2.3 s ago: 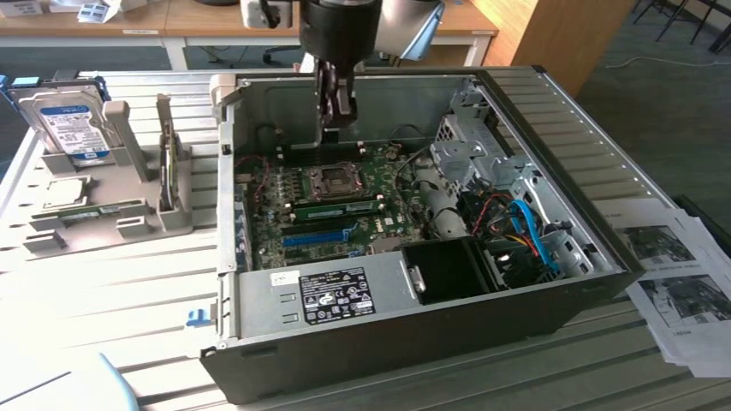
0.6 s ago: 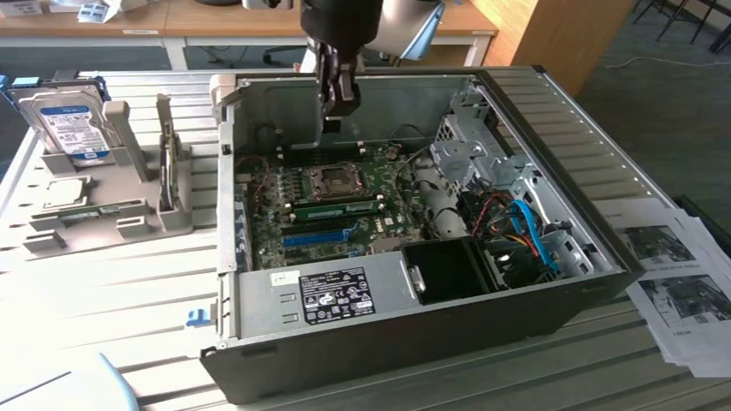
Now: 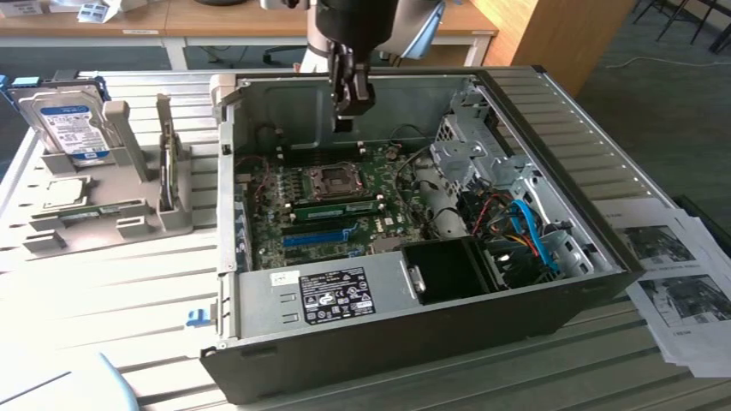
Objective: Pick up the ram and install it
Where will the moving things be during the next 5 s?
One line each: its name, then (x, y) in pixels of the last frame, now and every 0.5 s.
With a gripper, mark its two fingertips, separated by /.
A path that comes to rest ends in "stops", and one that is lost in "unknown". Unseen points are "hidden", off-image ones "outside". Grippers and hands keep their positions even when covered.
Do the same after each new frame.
black robot gripper: (344, 130)/(343, 127) (353, 130)/(352, 127) (360, 130)/(359, 127) (365, 130)/(364, 127) (366, 128)/(365, 124) stops

